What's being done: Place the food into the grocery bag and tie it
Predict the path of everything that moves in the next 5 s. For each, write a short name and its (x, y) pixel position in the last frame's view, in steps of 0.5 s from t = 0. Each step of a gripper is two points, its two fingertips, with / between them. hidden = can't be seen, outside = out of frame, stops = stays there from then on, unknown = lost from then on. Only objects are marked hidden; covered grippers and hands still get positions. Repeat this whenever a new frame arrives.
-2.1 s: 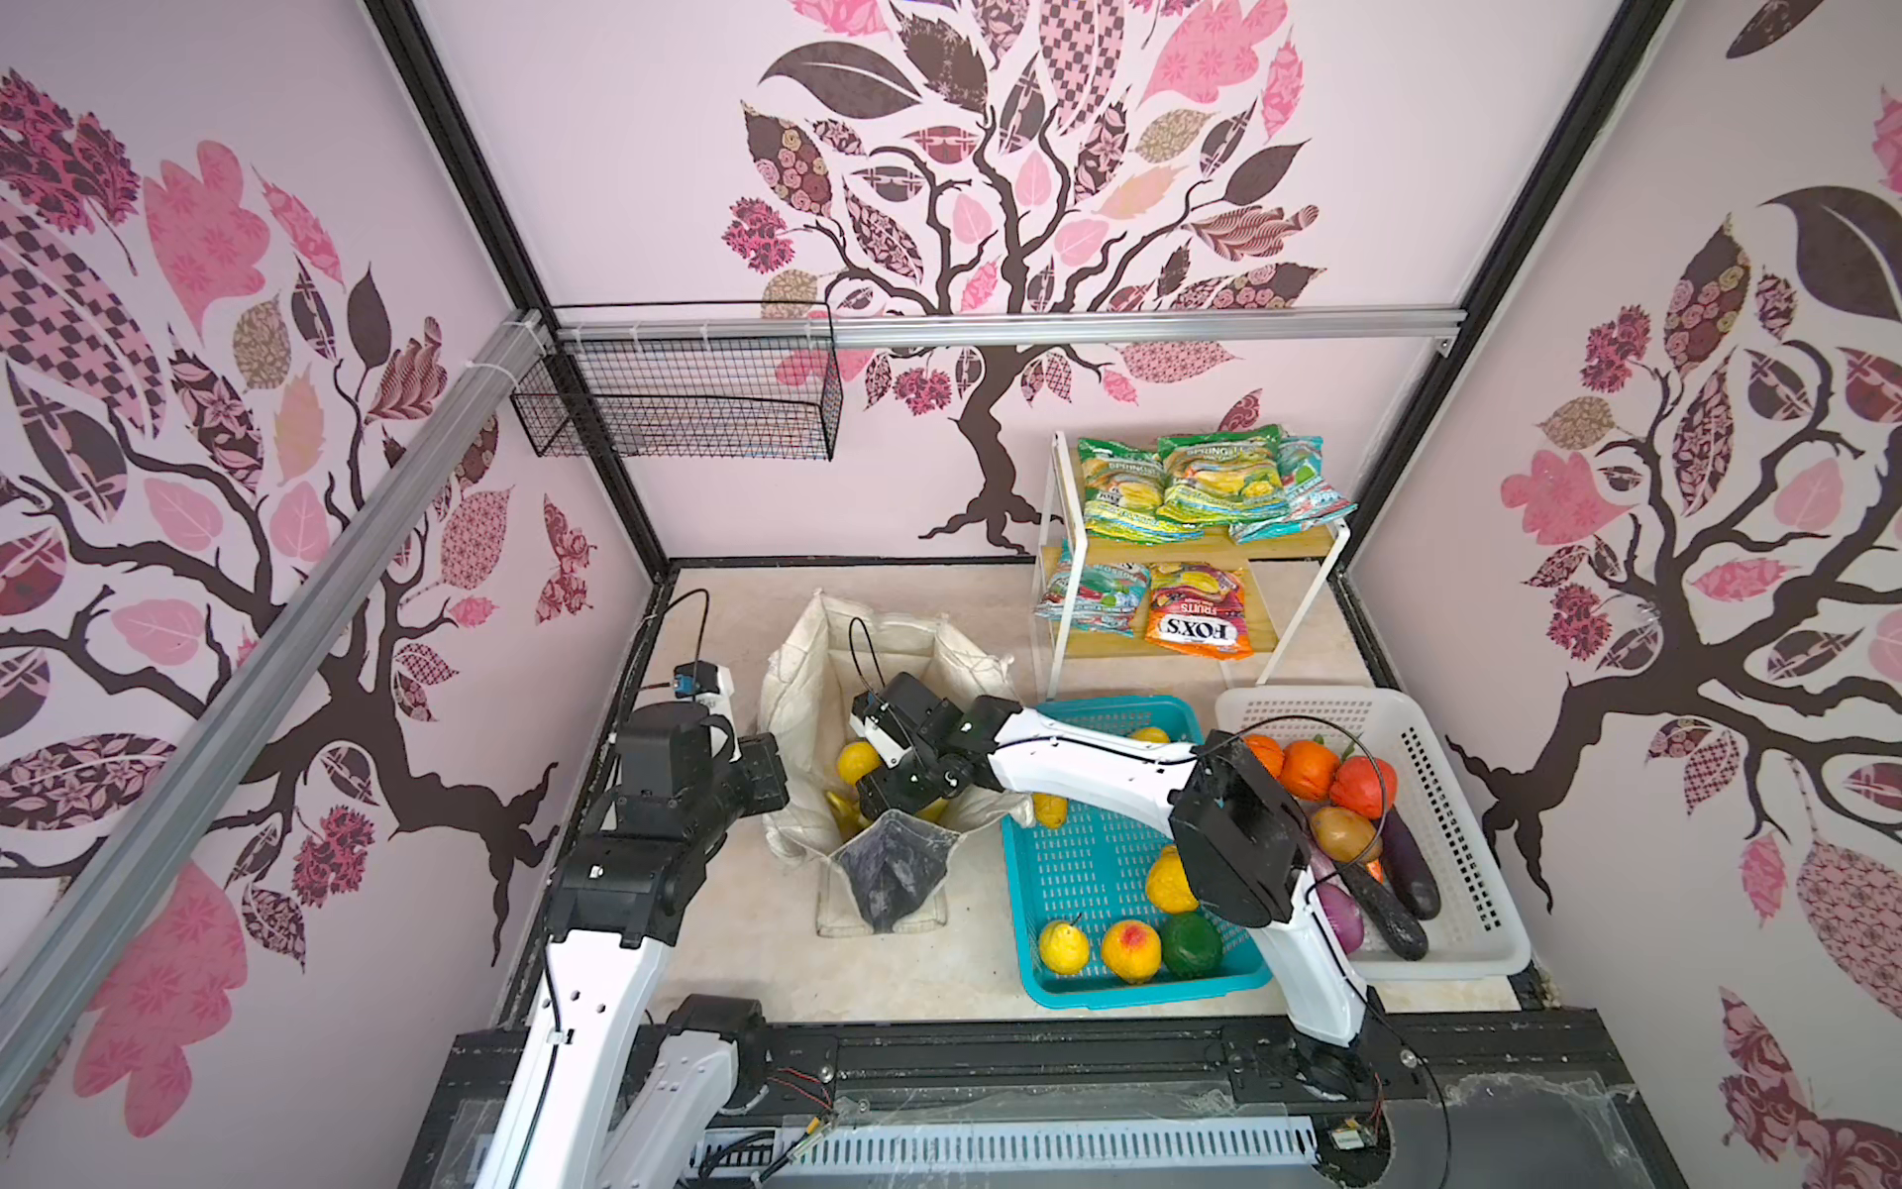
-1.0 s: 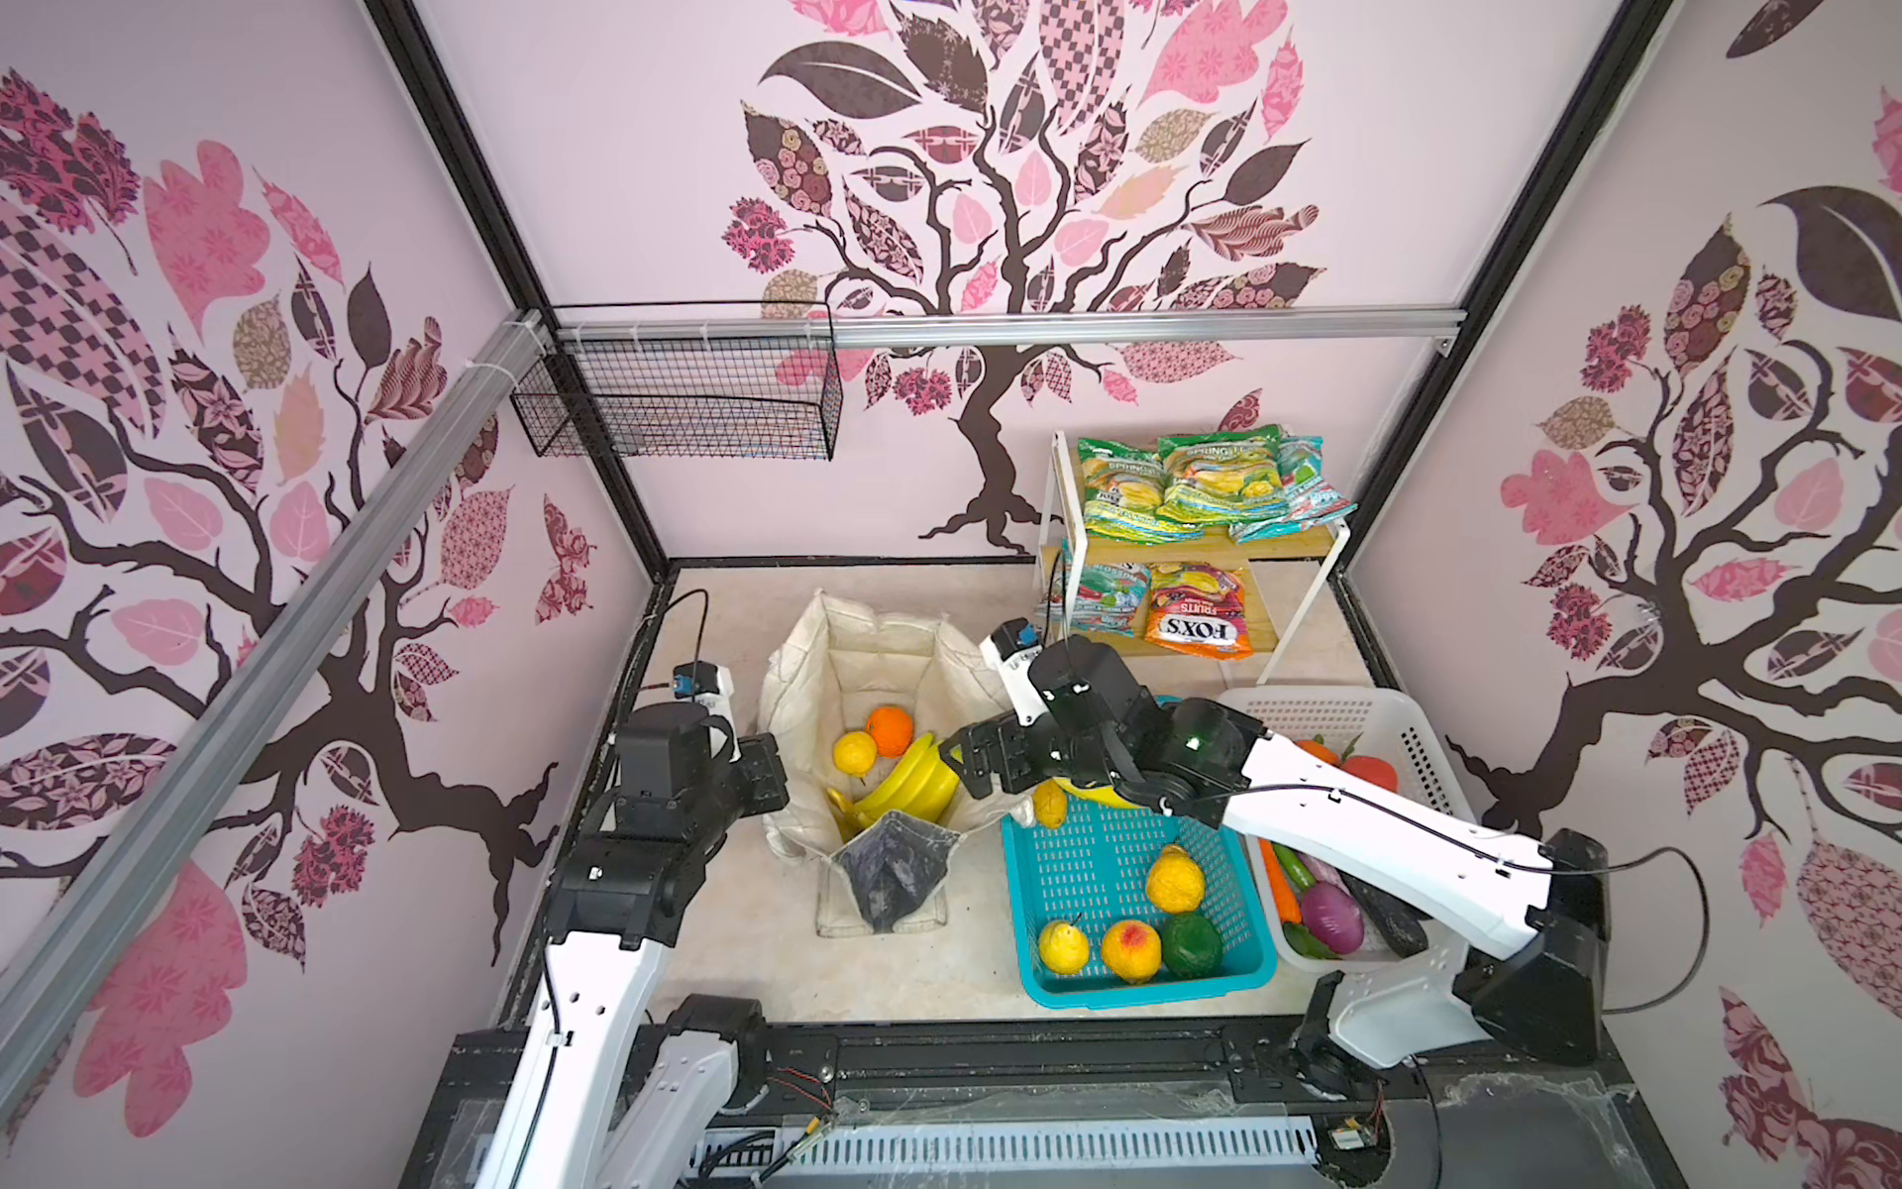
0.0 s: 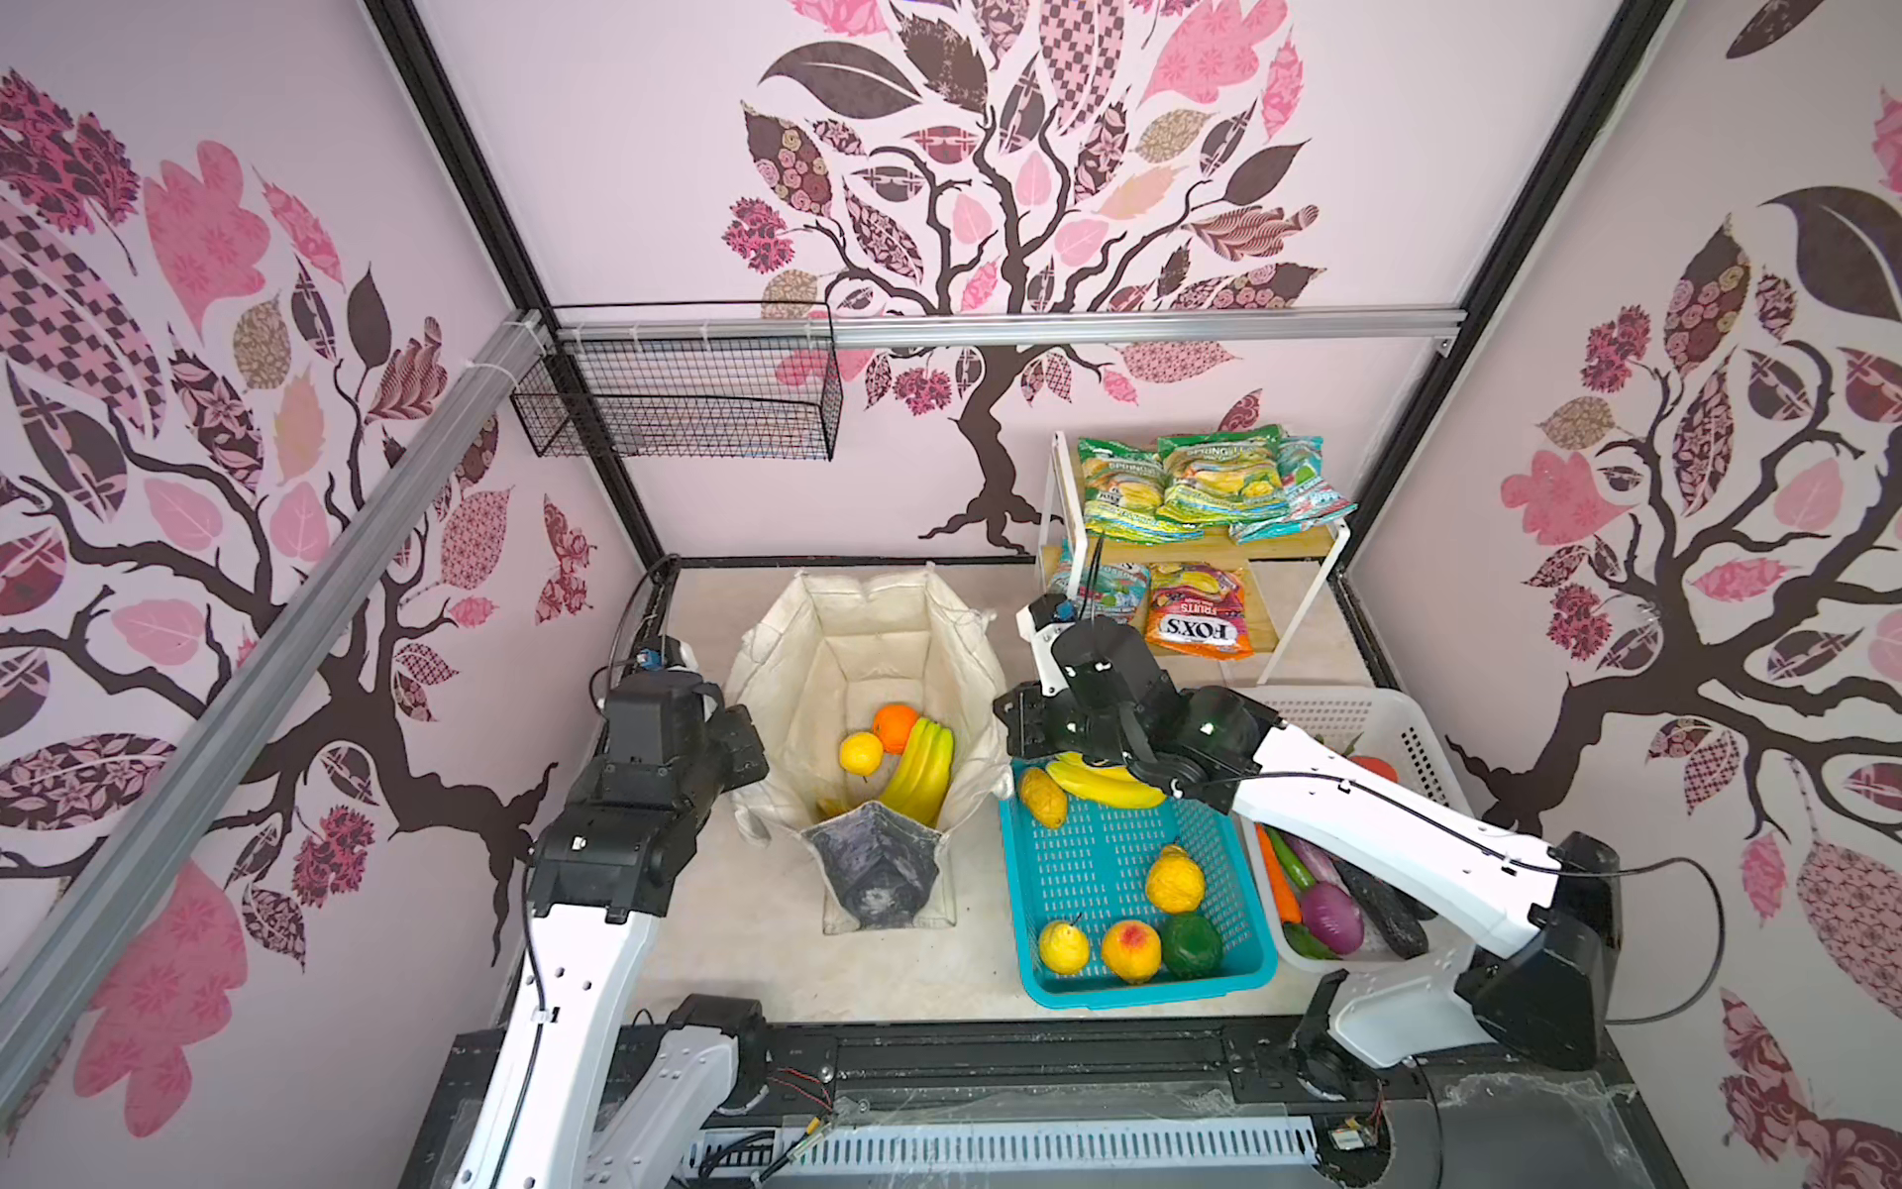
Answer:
green and yellow candy packet: (1221, 476) (1221, 476) (1221, 476) (1221, 476) (1221, 476) (1221, 476) (1221, 476) (1221, 476) (1229, 467) (1226, 459) (1114, 524)
robot's right gripper: (997, 704)/(1000, 704) (1013, 704)/(1016, 704) (961, 717)/(1008, 705) (982, 631)/(1057, 603) (1157, 509)/(1240, 512) (1270, 475)/(1336, 505) (1260, 489)/(1300, 510) (1260, 491)/(1278, 501) (1273, 457)/(1275, 458) (1275, 397)/(1276, 398) (1181, 432)/(1183, 433)

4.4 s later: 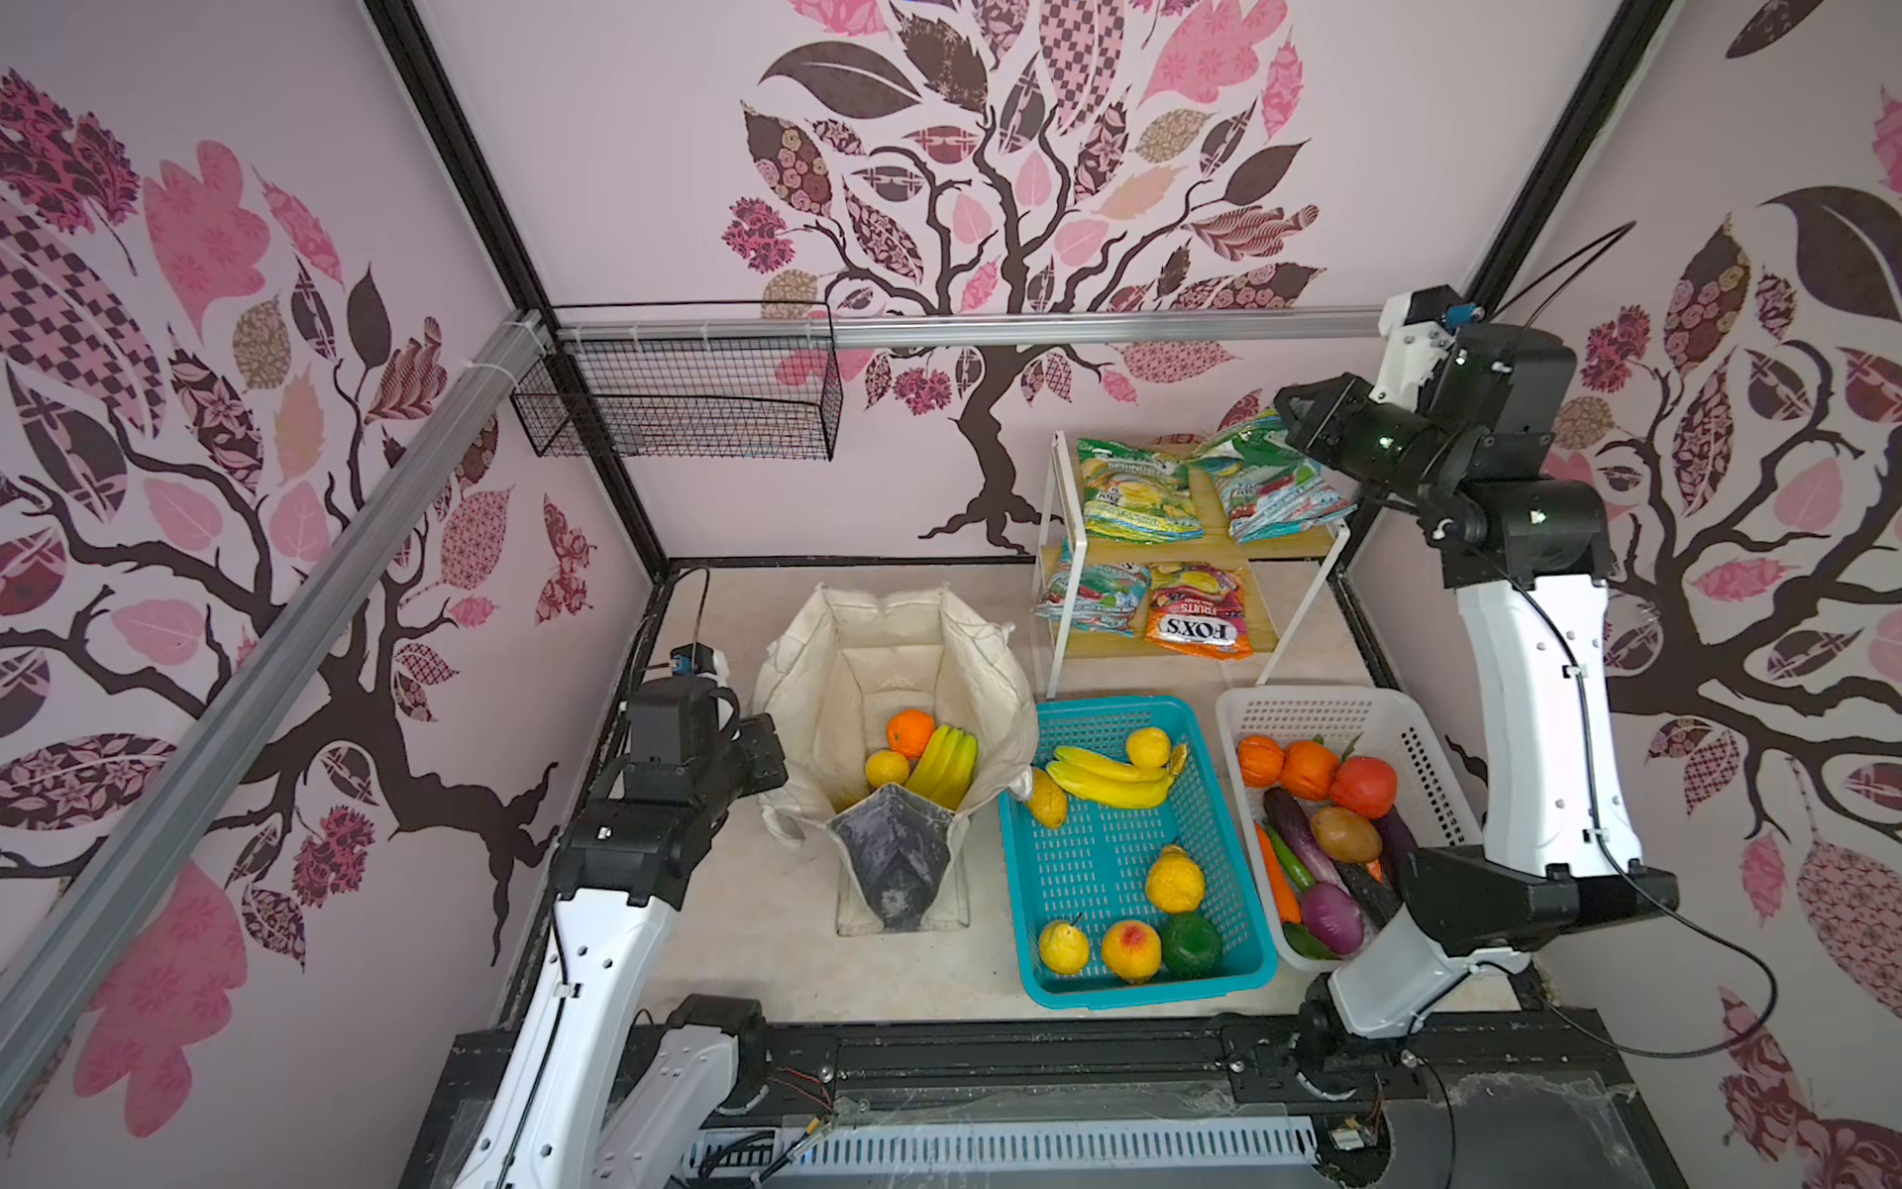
green and yellow candy packet: (1248, 446) (1136, 511) (1024, 576) (917, 641) (850, 694) (853, 722) (874, 733) stops
robot's right gripper: (1280, 395)/(1281, 395) (1201, 421)/(1203, 422) (1063, 496)/(1065, 496) (897, 608)/(899, 607) (851, 658)/(853, 658) (854, 684)/(856, 684) (918, 720)/(920, 720) (896, 719)/(967, 704) (965, 683)/(1031, 666) (1051, 646)/(1118, 644) (1181, 560)/(1247, 578)

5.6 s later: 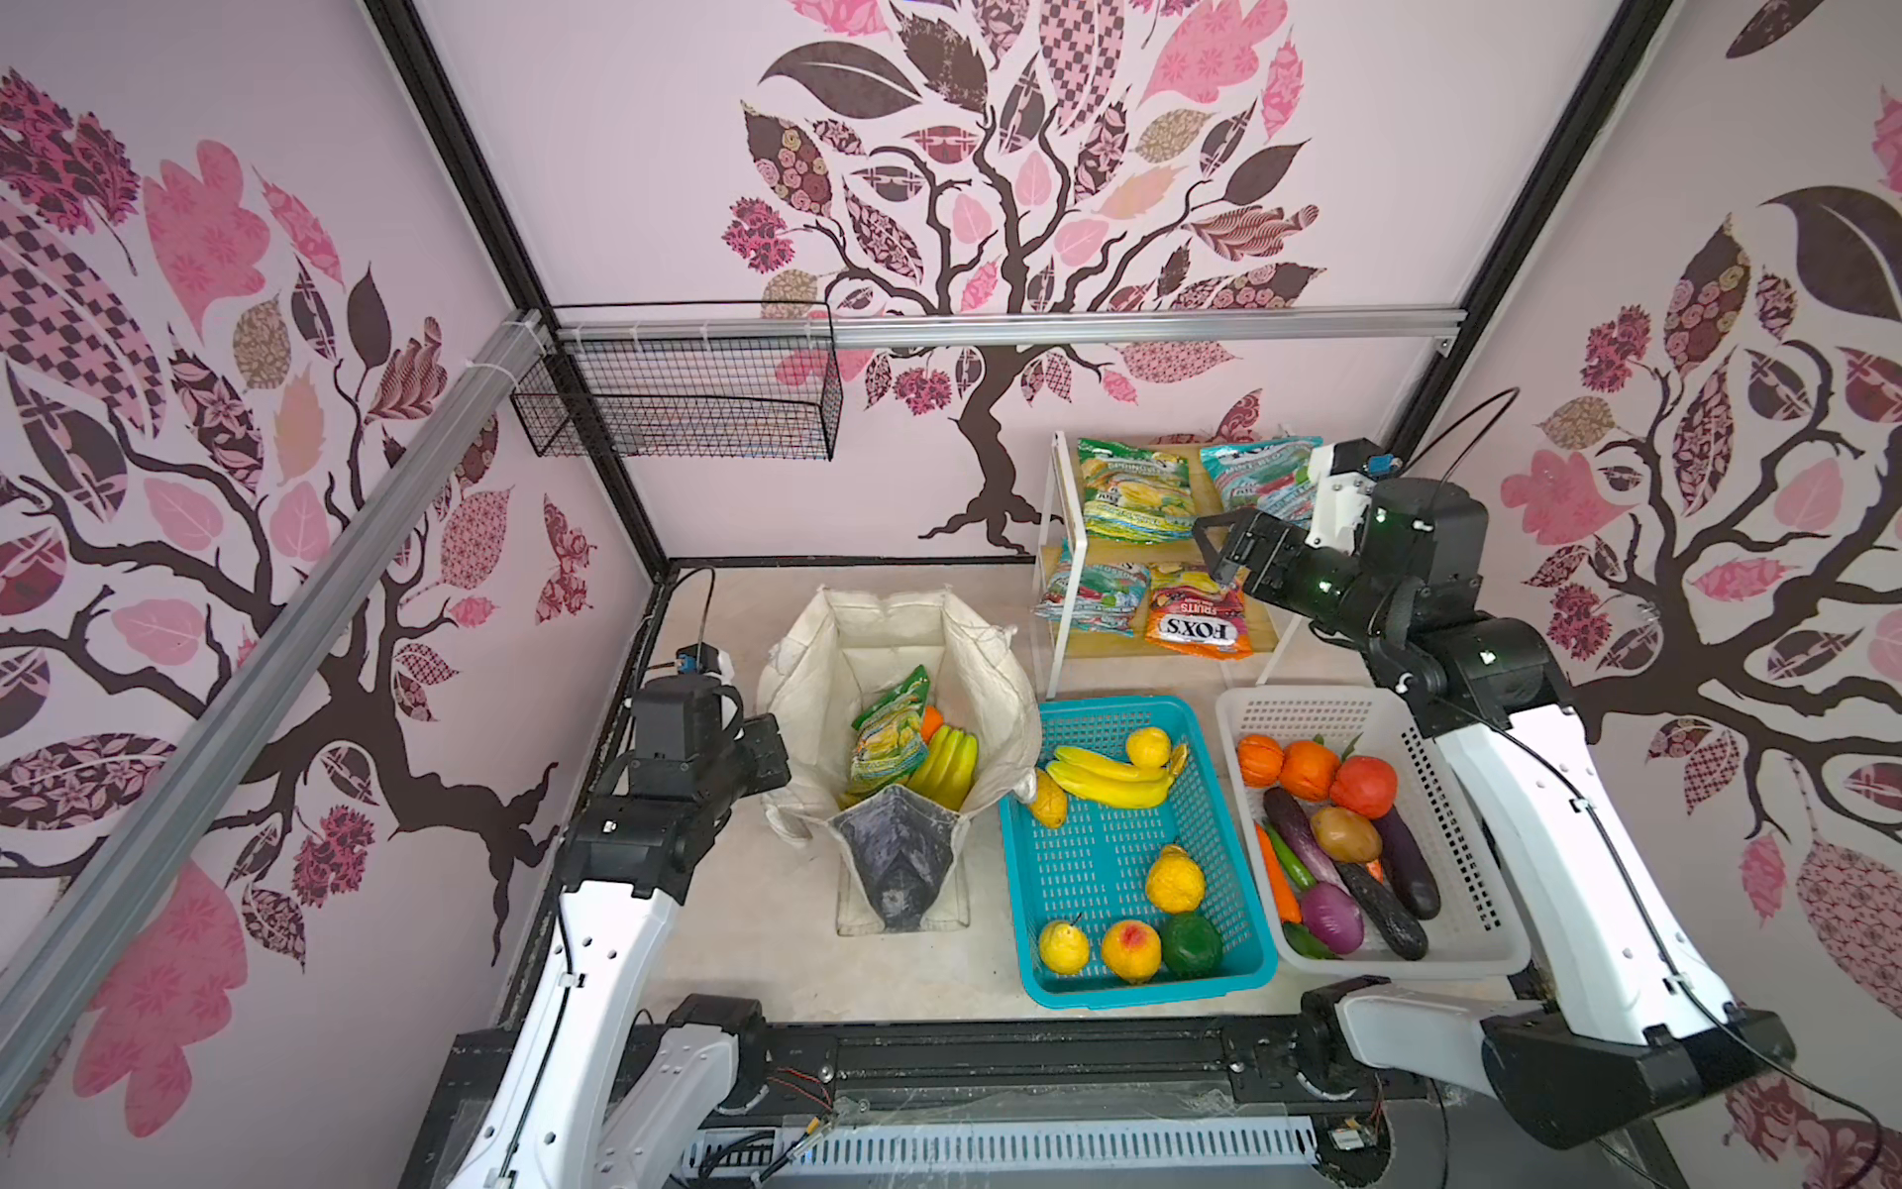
green and yellow candy packet: (1135, 490) (1135, 490) (1135, 490) (1135, 490) (1131, 486) (1144, 485) (1163, 496) (1087, 566) (946, 671) (867, 746) (830, 775)
robot's right gripper: (1196, 524)/(1258, 548) (1177, 516)/(1234, 538) (1167, 508)/(1221, 528) (1162, 516)/(1197, 530) (1168, 522)/(1172, 524) (1181, 501)/(1183, 501) (1200, 446)/(1202, 447) (1142, 488)/(1143, 488) (985, 607)/(986, 607) (868, 700)/(869, 699) (830, 731)/(832, 730)

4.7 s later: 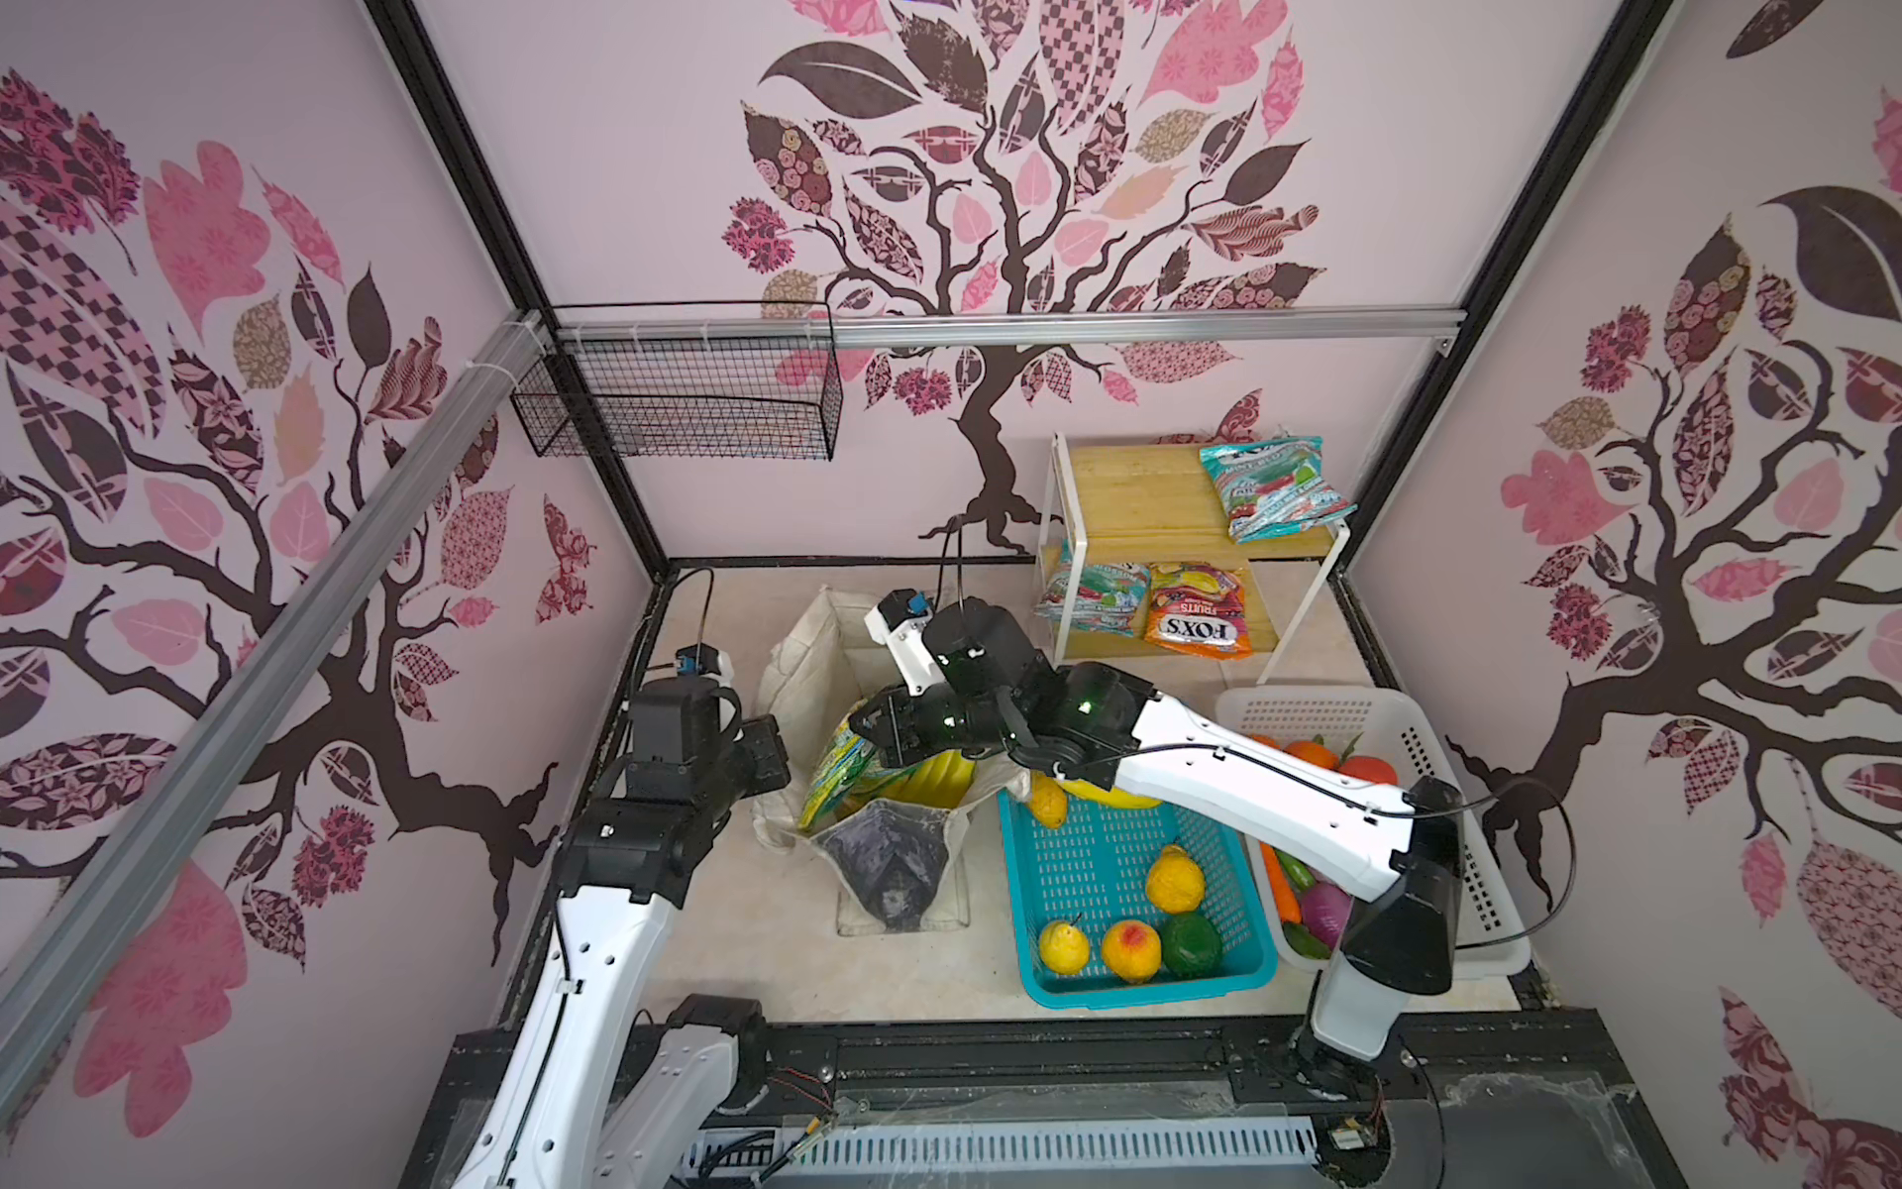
green and yellow candy packet: (841, 773) (823, 776) (843, 766) (864, 757) (876, 762) stops
robot's right gripper: (850, 722)/(852, 722) (828, 721)/(830, 720) (847, 707)/(848, 706) (861, 771)/(862, 771) (858, 771)/(905, 754) (913, 673)/(993, 653) (1106, 537)/(1195, 530) (1302, 486)/(1372, 518) (1341, 494)/(1376, 522) (1331, 496)/(1354, 516) (1336, 511)/(1338, 512)

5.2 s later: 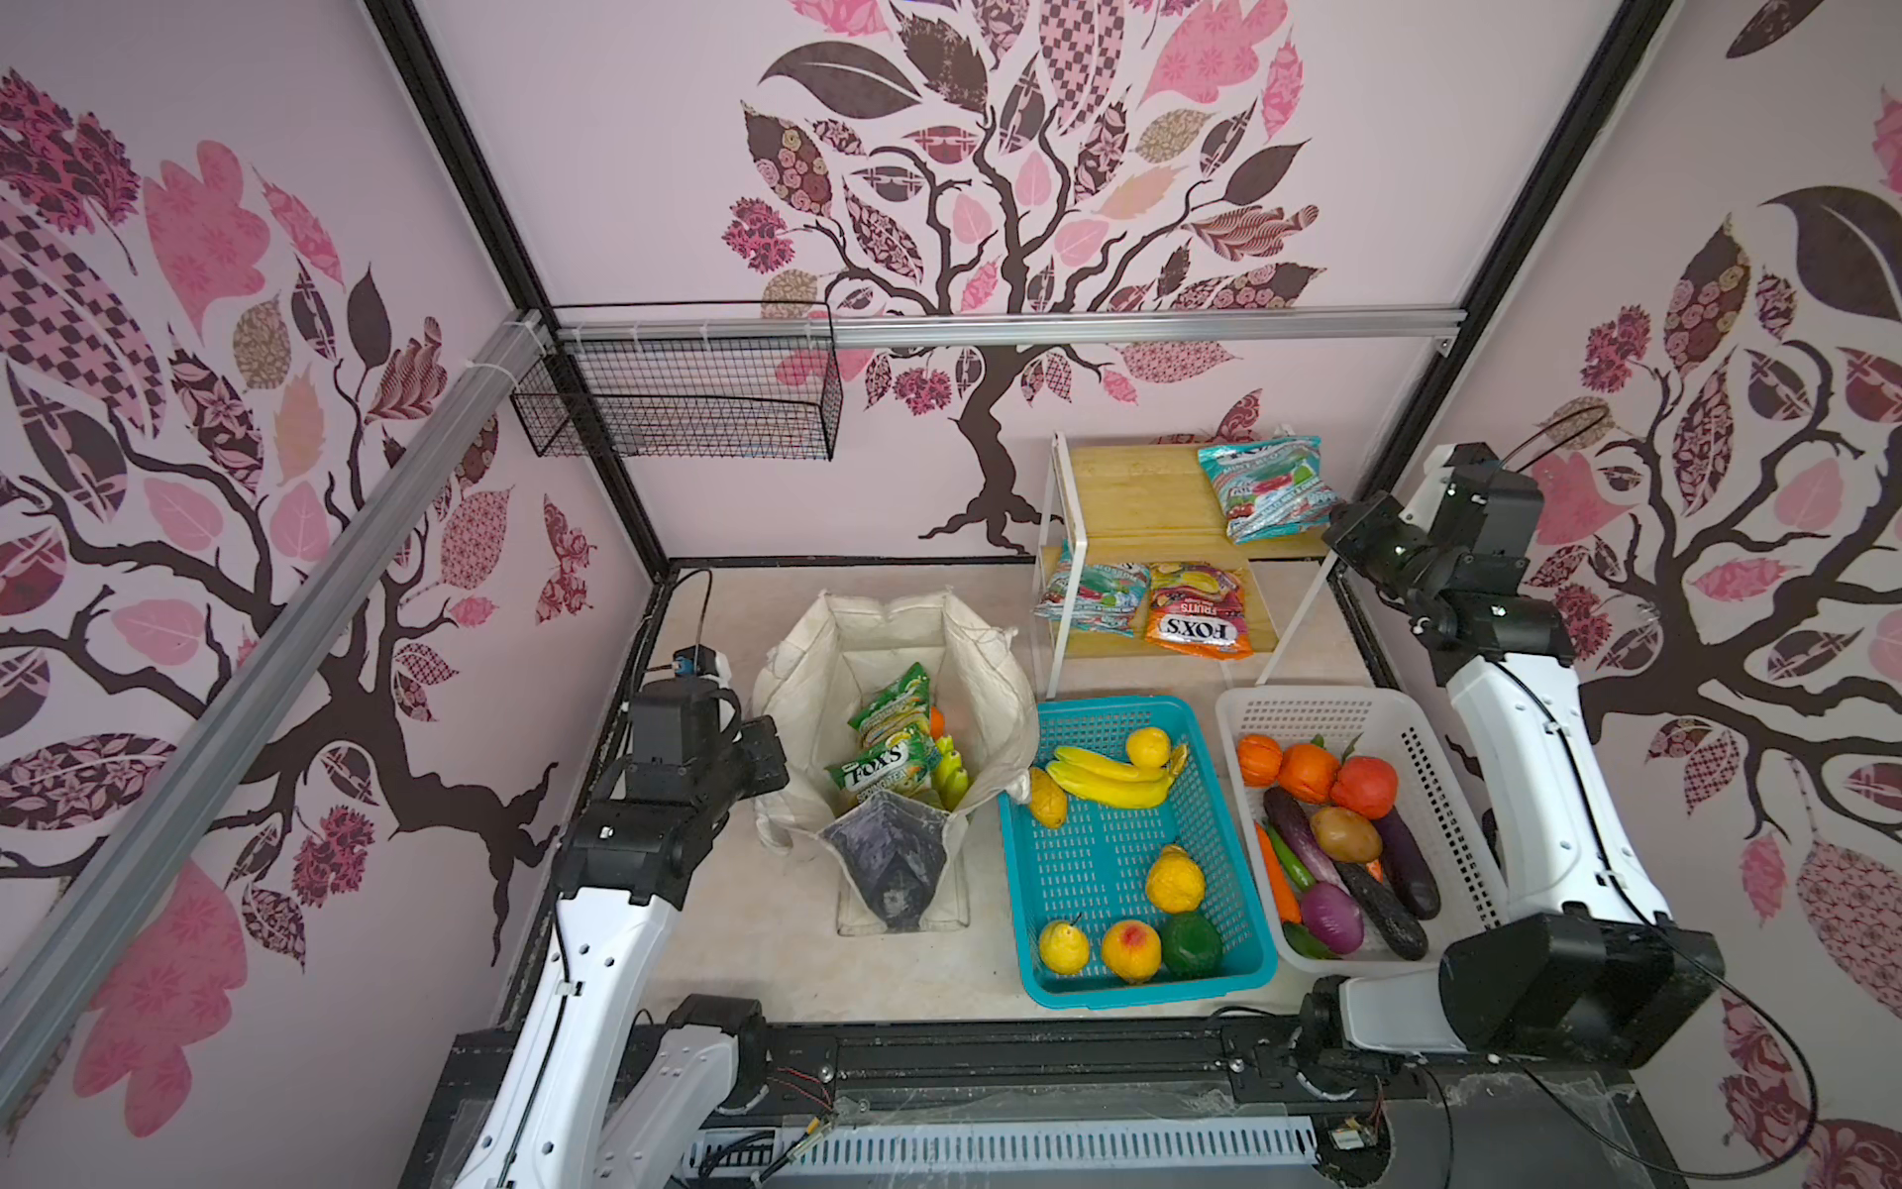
teal candy packet: (1272, 487) (1245, 489) (1218, 502) (1123, 556) (990, 682) (925, 719) (903, 734) (897, 756) stops
robot's right gripper: (1336, 510)/(1338, 511) (1325, 489)/(1326, 490) (1257, 467)/(1259, 468) (1153, 497)/(1155, 497) (998, 627)/(999, 627) (925, 655)/(926, 655) (901, 685)/(903, 685) (964, 743)/(966, 743) (957, 732)/(1011, 719) (1026, 717)/(1107, 696) (1122, 699)/(1204, 698)

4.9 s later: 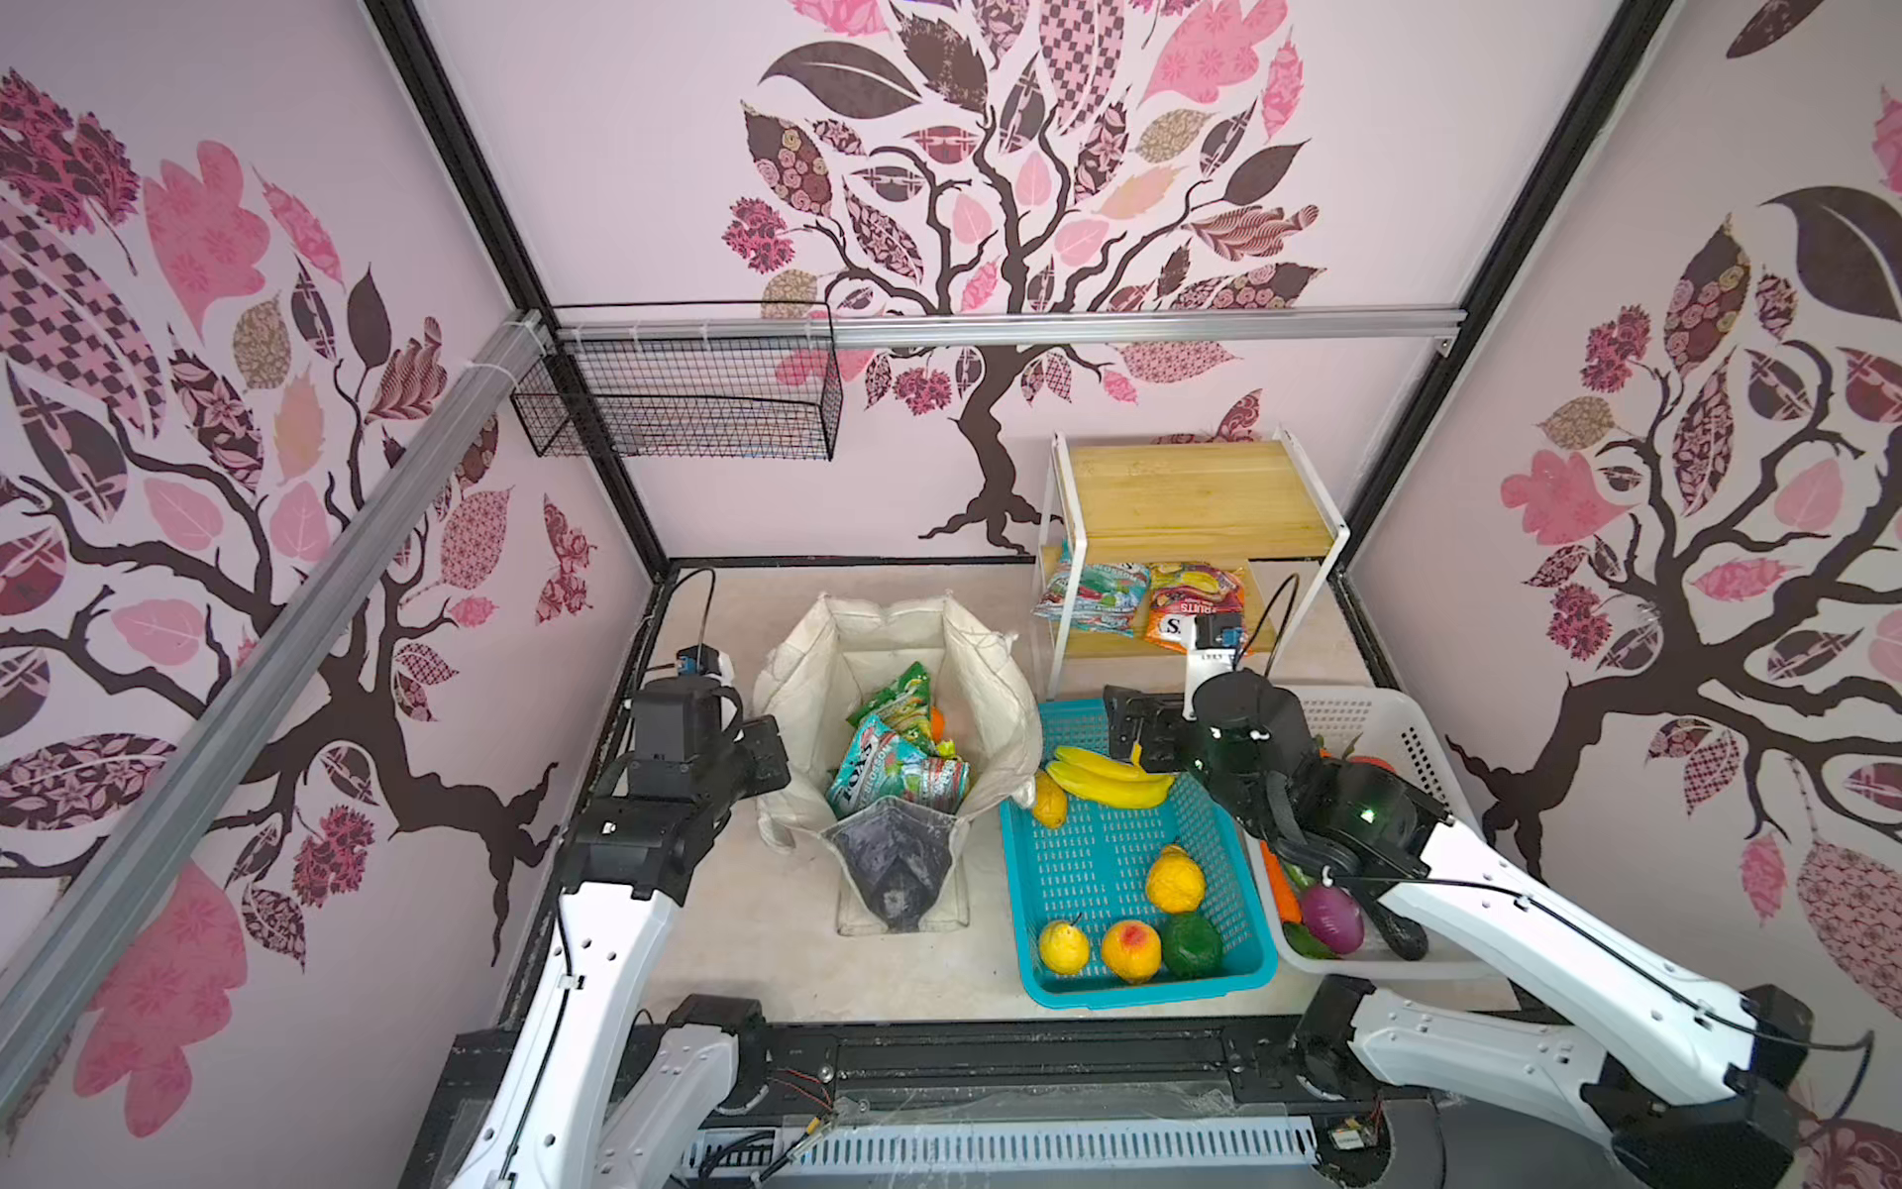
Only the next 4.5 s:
robot's right gripper: (1106, 692)/(1188, 688) (1158, 711)/(1240, 719) (1275, 723)/(1338, 777) (1285, 762)/(1339, 827) (1298, 775)/(1351, 843) (1293, 792)/(1345, 859) (1296, 805)/(1333, 855) (1294, 795)/(1321, 832) (1286, 795)/(1324, 837) (1316, 782)/(1377, 849)

